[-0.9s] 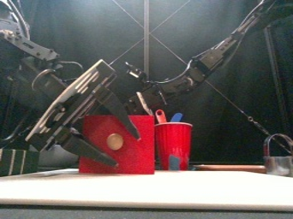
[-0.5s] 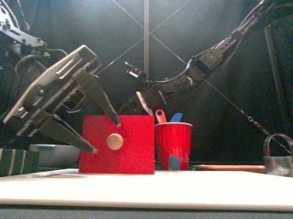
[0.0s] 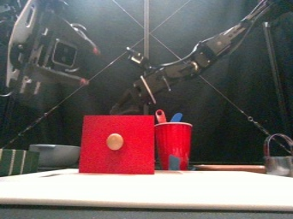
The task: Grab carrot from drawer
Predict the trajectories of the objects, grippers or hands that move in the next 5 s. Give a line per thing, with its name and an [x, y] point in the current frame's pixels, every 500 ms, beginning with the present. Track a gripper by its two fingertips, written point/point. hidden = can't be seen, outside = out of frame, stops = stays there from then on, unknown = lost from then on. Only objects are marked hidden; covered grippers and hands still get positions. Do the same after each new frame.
left gripper: [98, 52]/[87, 82] [84, 4]/[92, 32] [81, 13]/[88, 36] [78, 22]/[85, 40] [76, 27]/[83, 44] [81, 41]/[85, 56] [85, 55]/[87, 67] [83, 67]/[83, 77] [82, 75]/[81, 83] stops
right gripper: [110, 112]/[111, 114] [129, 71]/[130, 73] [149, 59]/[150, 61] [169, 46]/[171, 49] [168, 51]/[170, 54] [154, 77]/[158, 80] [139, 102]/[146, 107] [126, 106]/[140, 113] [118, 112]/[139, 122] [116, 122]/[141, 131] [114, 125]/[139, 134]

